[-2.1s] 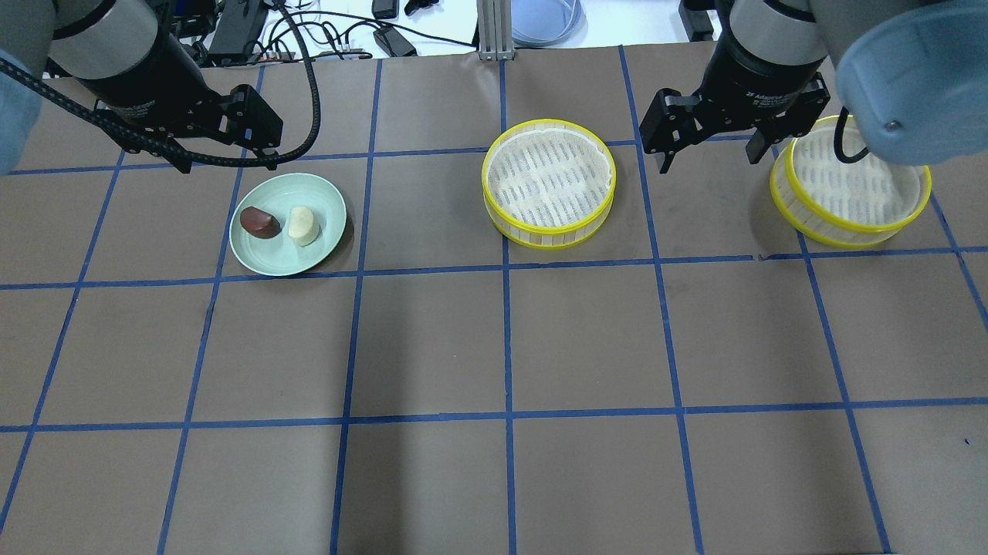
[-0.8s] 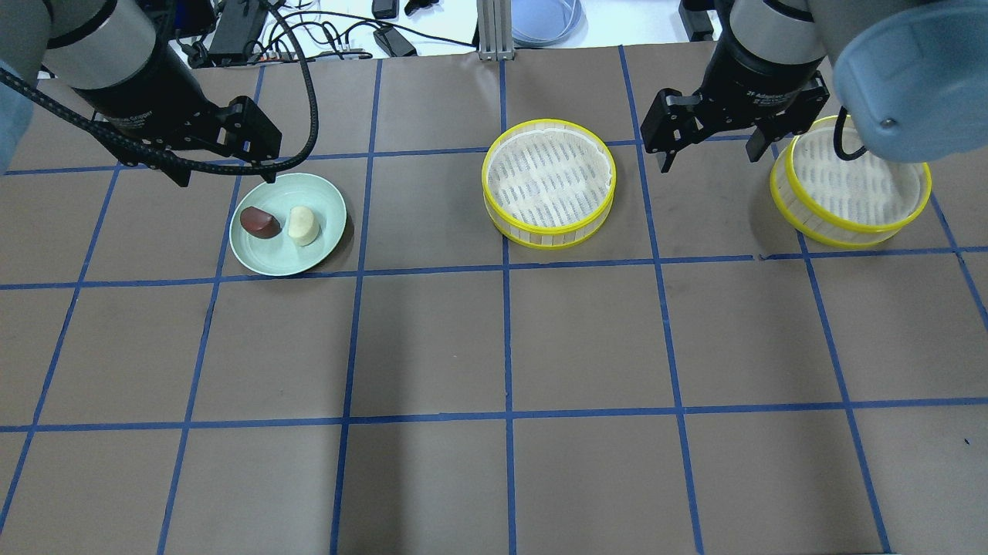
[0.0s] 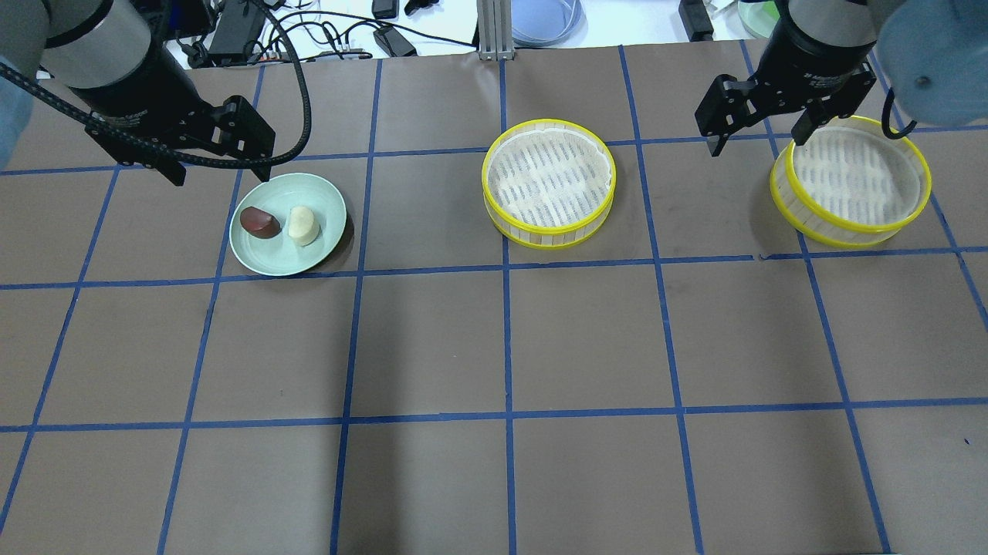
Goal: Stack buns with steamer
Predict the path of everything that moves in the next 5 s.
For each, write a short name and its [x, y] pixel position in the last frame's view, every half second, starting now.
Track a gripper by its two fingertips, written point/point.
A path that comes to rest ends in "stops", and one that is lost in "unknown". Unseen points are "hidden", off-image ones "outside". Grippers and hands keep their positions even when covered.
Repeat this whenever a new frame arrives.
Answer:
white bun: [303, 225] [303, 225] [303, 225] [303, 225] [303, 225] [303, 225] hidden hidden hidden hidden [514, 157]
robot's left gripper: [188, 183]/[266, 178] [171, 190]/[246, 185] [179, 201]/[244, 197] [226, 201]/[278, 198] [265, 208]/[307, 205] [281, 219]/[317, 216] [293, 227]/[321, 225] [308, 196]/[313, 195] [389, 123]/[394, 120] [484, 127]/[486, 124] [518, 166]/[521, 163]
robot's right gripper: [716, 149]/[793, 140] [765, 130]/[839, 120] [838, 110]/[907, 95] [885, 107]/[947, 94] [903, 126]/[960, 118] [908, 151]/[957, 145] [903, 162]/[937, 158] [902, 166]/[928, 163] [903, 167]/[924, 165] [912, 166]/[917, 165] [928, 153]/[933, 152]

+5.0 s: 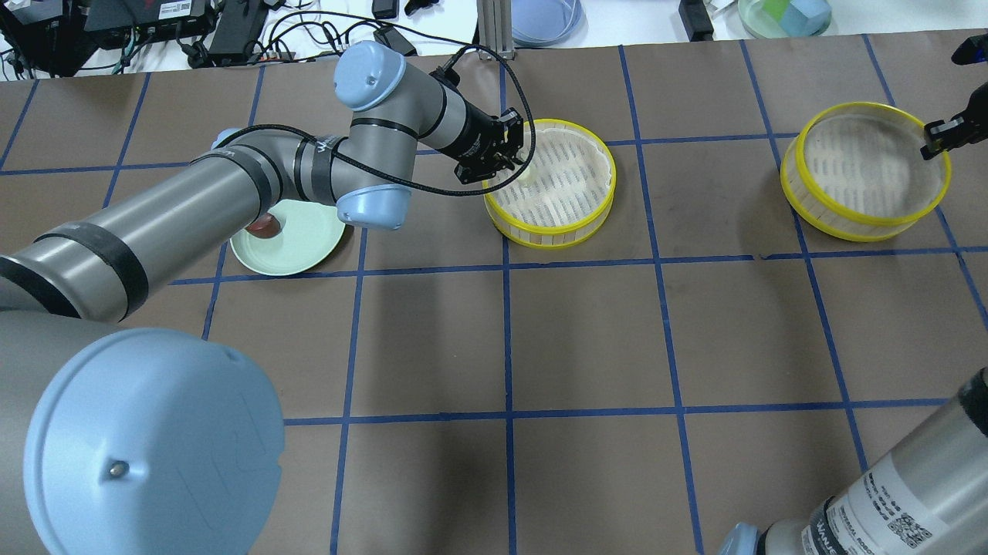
yellow-rimmed steamer basket: [866, 171] [872, 162] [870, 156] [849, 140] [799, 132] [698, 138] [598, 144] [561, 152] [556, 157] [546, 161] [546, 162]
robot's left gripper: [518, 166]/[521, 163] [504, 180]/[535, 144] [501, 180]/[536, 139] [483, 165]/[522, 125] [372, 156]/[421, 128] [258, 169]/[314, 162] [231, 196]/[282, 205] [246, 219]/[288, 231] [257, 229]/[287, 238] [265, 227]/[272, 229] [257, 213]/[264, 214]
robot's right gripper: [929, 152]/[933, 152] [937, 142]/[943, 141] [938, 138]/[943, 137] [933, 130]/[938, 129] [877, 106]/[882, 105] [742, 116]/[748, 116] [633, 143]/[638, 143] [630, 157]/[635, 158] [619, 165]/[624, 166] stops

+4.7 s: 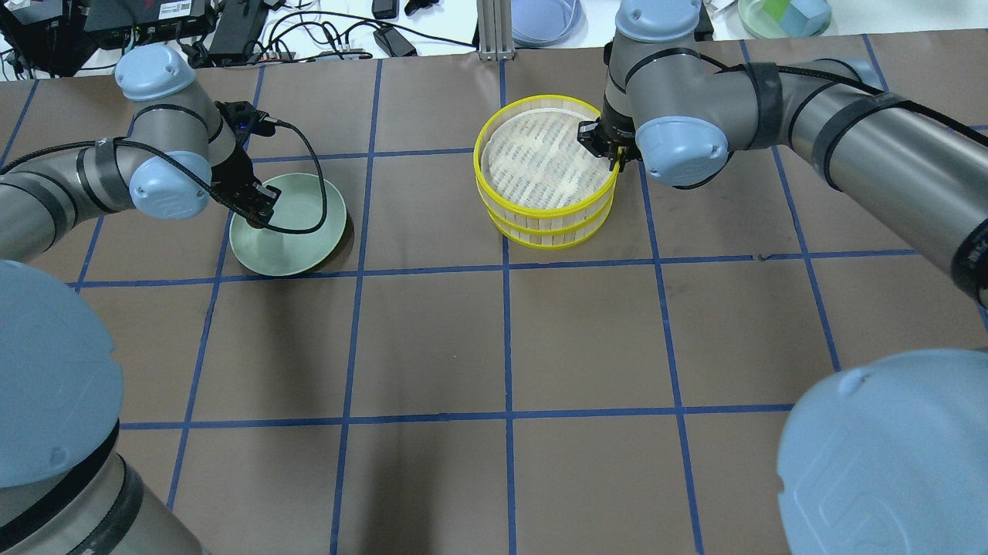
brown bun: [256, 214] [249, 203] [253, 195] [259, 188] [263, 184] [263, 184] [264, 185] [317, 145] [387, 106] [469, 113] [518, 138]
robot's left gripper: [261, 219]/[267, 221] [255, 209]/[261, 209] [253, 203]/[259, 202] [257, 191]/[264, 190] [269, 189]/[276, 188] [269, 192]/[276, 192] [269, 190]/[276, 189] [311, 148]/[318, 145] [398, 99]/[403, 93] [482, 110]/[485, 103] [521, 138]/[526, 129]
robot's right gripper: [615, 166]/[620, 167] [616, 165]/[621, 165] [616, 162]/[621, 163] [617, 165]/[622, 165] [619, 164]/[625, 164] [614, 163]/[631, 165] [606, 140]/[653, 143] [617, 156]/[690, 156] [648, 182]/[732, 173] [651, 179]/[734, 166] [650, 176]/[733, 163]

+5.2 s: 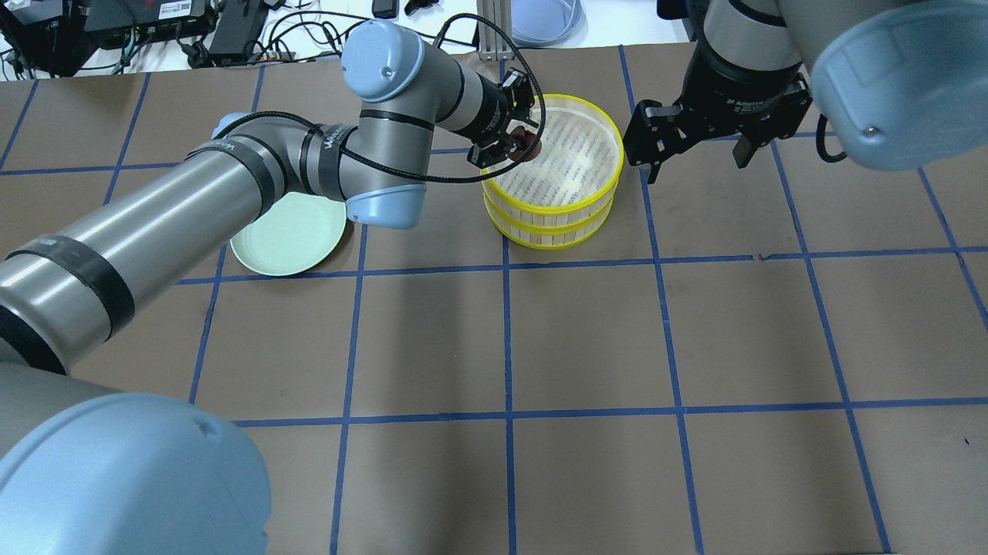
brown bun: [523, 145] [527, 151] [550, 188] stops
robot's left gripper: [524, 143]/[532, 126] [518, 146]/[543, 90] [508, 139]/[538, 83] [390, 133]/[440, 95] [225, 144]/[297, 126] [159, 154]/[246, 138] [194, 154]/[275, 145] [206, 160]/[285, 151] stops

